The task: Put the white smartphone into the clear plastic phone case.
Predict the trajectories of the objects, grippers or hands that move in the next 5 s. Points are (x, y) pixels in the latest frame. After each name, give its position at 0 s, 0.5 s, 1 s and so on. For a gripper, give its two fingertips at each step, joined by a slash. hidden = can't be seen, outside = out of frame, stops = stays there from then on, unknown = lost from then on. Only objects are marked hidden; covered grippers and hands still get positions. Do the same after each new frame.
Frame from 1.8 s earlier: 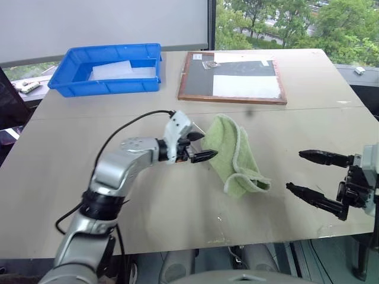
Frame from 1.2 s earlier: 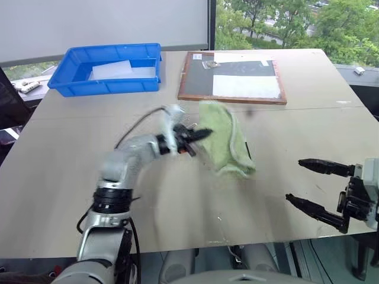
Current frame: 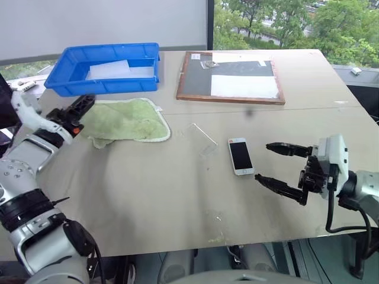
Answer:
green towel: (123, 121) (118, 122) (120, 122) (118, 123) (122, 122) (111, 125) (107, 127) (101, 130) (99, 130) (98, 131) (101, 129)
white smartphone: (241, 156) (239, 156) (241, 156) (240, 157) (242, 157) (236, 156) (232, 156) (227, 156) (226, 156) (224, 157) (229, 158)
clear plastic phone case: (200, 139) (199, 140) (200, 139) (195, 148) (197, 154) (191, 156) (188, 156) (184, 158) stops
left gripper: (93, 95)/(95, 98) (177, 134)/(184, 152) (196, 143)/(197, 154) (200, 156)/(199, 160) (212, 160)/(215, 170) (196, 150)/(203, 166) (174, 154)/(181, 172) (162, 156)/(169, 175) (162, 158)/(169, 177) (162, 160)/(169, 179) (162, 162)/(169, 180)
right gripper: (266, 146)/(255, 176) (268, 151)/(256, 183) (273, 153)/(258, 185) (271, 149)/(254, 174) (264, 145)/(244, 162) (249, 150)/(232, 160) (245, 148)/(228, 158) (236, 149)/(220, 160) (234, 150)/(217, 161) (231, 151)/(214, 161) (235, 151)/(219, 163)

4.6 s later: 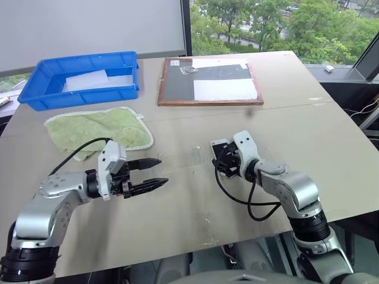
green towel: (98, 131) (102, 129) (107, 126) (107, 125) (108, 125) (108, 125) (107, 125) (106, 126) stops
white smartphone: (224, 157) (230, 158) (238, 158) (228, 152) (203, 141) (198, 136) (201, 136) (202, 142) (198, 153) (192, 156) (193, 156)
left gripper: (162, 161)/(169, 179) (162, 163)/(169, 181) (161, 164)/(169, 181) (160, 160)/(170, 175) (156, 149)/(170, 158) (156, 142)/(171, 150) (157, 144)/(172, 152) (159, 152)/(170, 164) (153, 165)/(162, 178) (149, 169)/(159, 182) (150, 168)/(160, 181)
right gripper: (230, 151)/(213, 162) (236, 151)/(221, 164) (244, 151)/(231, 167) (234, 145)/(224, 164) (208, 131)/(202, 154) (203, 127)/(196, 149) (207, 127)/(199, 148) (205, 133)/(200, 154) (199, 142)/(200, 163) (193, 144)/(196, 164) (195, 143)/(197, 164)

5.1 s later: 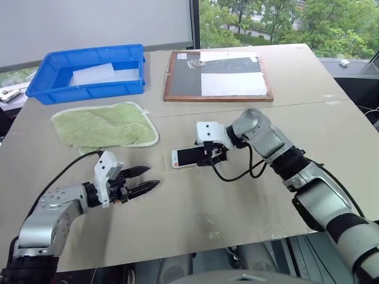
green towel: (104, 126) (103, 127) (103, 128) (105, 127) (105, 127) (106, 126) (109, 125) (111, 125) stops
white smartphone: (193, 156) (192, 156) (192, 156) (193, 156) (193, 156) (193, 156) (198, 155) (202, 154) (207, 153) stops
clear plastic phone case: (185, 159) (184, 159) (184, 158) (185, 158) (185, 158) (186, 158) (190, 157) (195, 157) (200, 156) (202, 156) (204, 155)
left gripper: (150, 168)/(160, 181) (152, 167)/(160, 177) (154, 167)/(159, 173) (152, 166)/(156, 171) (149, 166)/(151, 169) (146, 165)/(147, 166) (157, 165)/(158, 166) (169, 166)/(169, 167) (178, 166)/(179, 167) (181, 164)/(182, 166) (184, 163)/(184, 165)
right gripper: (196, 143)/(198, 164) (189, 148)/(191, 157) (181, 155)/(181, 158) (194, 148)/(194, 151) (211, 139)/(211, 142) (228, 131)/(228, 134) (227, 138)/(226, 140) (222, 144)/(222, 147) (218, 150)/(218, 152) (222, 148)/(221, 151) (225, 147)/(225, 149)

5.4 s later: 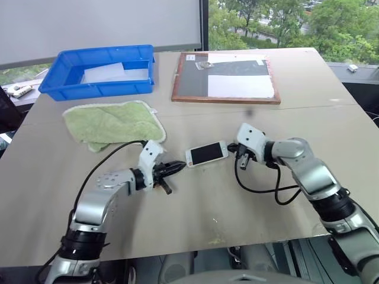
white smartphone: (207, 154) (219, 155) (226, 157) (227, 157) (227, 158) (226, 159) (226, 160) (228, 160) stops
clear plastic phone case: (206, 154) (218, 156) (224, 158) (226, 159) (225, 159) (225, 160) (225, 160) (228, 161) stops
left gripper: (185, 162)/(186, 164) (195, 160)/(196, 163) (198, 157)/(199, 160) (226, 154)/(227, 157) (225, 159)/(226, 161) (223, 159)/(224, 161) (219, 156)/(219, 159) (206, 151)/(207, 153) (215, 155)/(216, 157) (224, 159)/(225, 161) (224, 160)/(224, 163)
right gripper: (228, 146)/(227, 149) (243, 147)/(242, 149) (253, 148)/(253, 150) (255, 147)/(255, 150) (239, 153)/(239, 155) (233, 156)/(233, 158) (232, 155)/(232, 158) (235, 155)/(235, 157) (235, 157)/(235, 159) (235, 159)/(235, 161) (238, 162)/(238, 164)

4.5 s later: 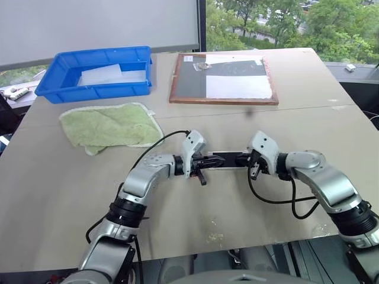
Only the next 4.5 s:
green towel: (110, 126) (114, 127) (115, 127) (116, 128) (116, 129) (117, 130) (119, 134) (117, 136) (108, 130) (111, 125)
left gripper: (224, 159)/(225, 161) (224, 160)/(224, 163) (223, 161)/(224, 163) (224, 161)/(225, 163) (225, 161)/(226, 163) (226, 160)/(227, 163) (223, 166)/(223, 169) (223, 168)/(224, 170) (208, 143)/(215, 149) (188, 134)/(204, 146)
right gripper: (235, 159)/(235, 161) (238, 162)/(238, 164) (243, 161)/(243, 163) (241, 162)/(241, 164) (240, 164)/(240, 166) (240, 165)/(240, 167) (236, 166)/(236, 168) (230, 166)/(230, 168) (243, 156)/(238, 166) (271, 143)/(256, 165)

